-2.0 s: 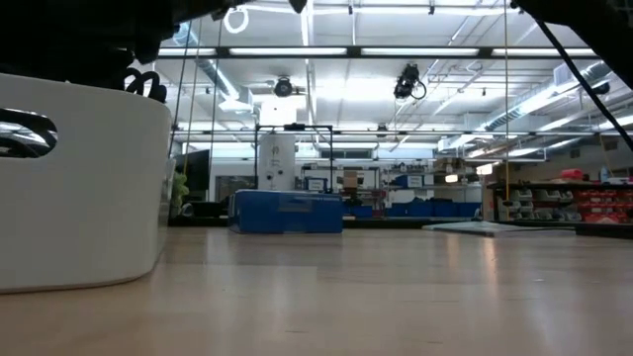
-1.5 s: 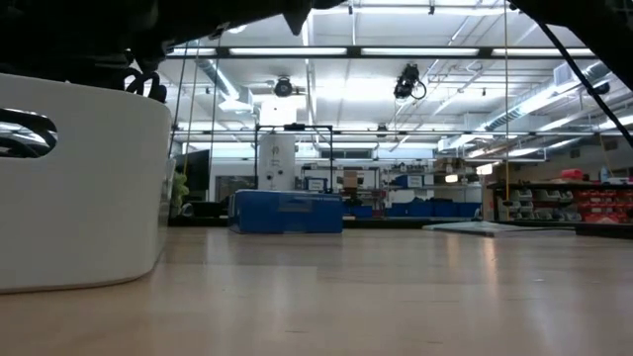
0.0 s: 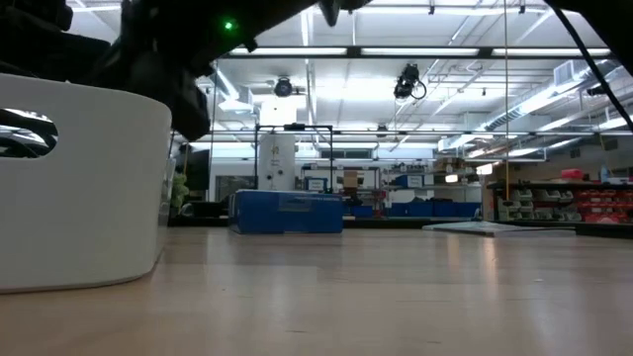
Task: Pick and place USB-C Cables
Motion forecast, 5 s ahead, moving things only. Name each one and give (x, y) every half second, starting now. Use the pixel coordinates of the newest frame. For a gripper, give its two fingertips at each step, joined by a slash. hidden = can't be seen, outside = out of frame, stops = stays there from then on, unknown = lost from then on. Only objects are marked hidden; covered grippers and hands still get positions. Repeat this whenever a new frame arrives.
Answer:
right gripper: (64, 168)/(89, 173) (62, 175)/(84, 178) (59, 183)/(79, 183) (49, 119)/(64, 124) (49, 173)/(74, 178) (49, 143)/(70, 147) (66, 175)/(77, 176) (93, 64)/(100, 67) outside outside outside

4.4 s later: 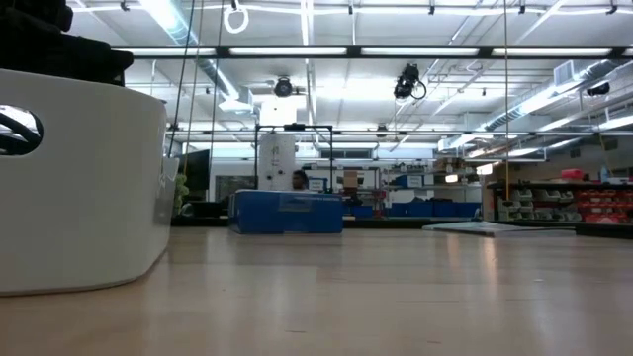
right gripper: outside outside outside (457, 11)/(458, 16) (485, 6)/(486, 11) (502, 2)/(503, 6) (509, 5)/(510, 9) (502, 18)/(502, 22) (494, 41)/(494, 46) (495, 58)/(495, 63) (501, 69)/(501, 74)

